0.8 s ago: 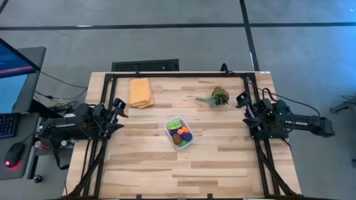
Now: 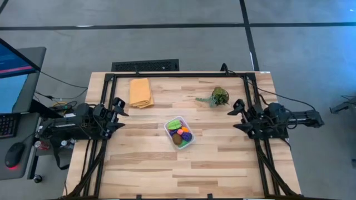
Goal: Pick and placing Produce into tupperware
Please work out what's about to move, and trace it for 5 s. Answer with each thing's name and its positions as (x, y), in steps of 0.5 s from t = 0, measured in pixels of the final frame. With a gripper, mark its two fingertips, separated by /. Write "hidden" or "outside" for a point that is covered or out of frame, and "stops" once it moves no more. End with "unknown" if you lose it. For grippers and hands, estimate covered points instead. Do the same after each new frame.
robot's left gripper: (129, 116)/(126, 124) (130, 116)/(127, 124) (132, 117)/(129, 125) (133, 120)/(129, 127) (134, 117)/(132, 125) (139, 120)/(137, 127) stops
robot's right gripper: (233, 126)/(227, 113) (226, 125)/(223, 114) (223, 125)/(221, 115) stops

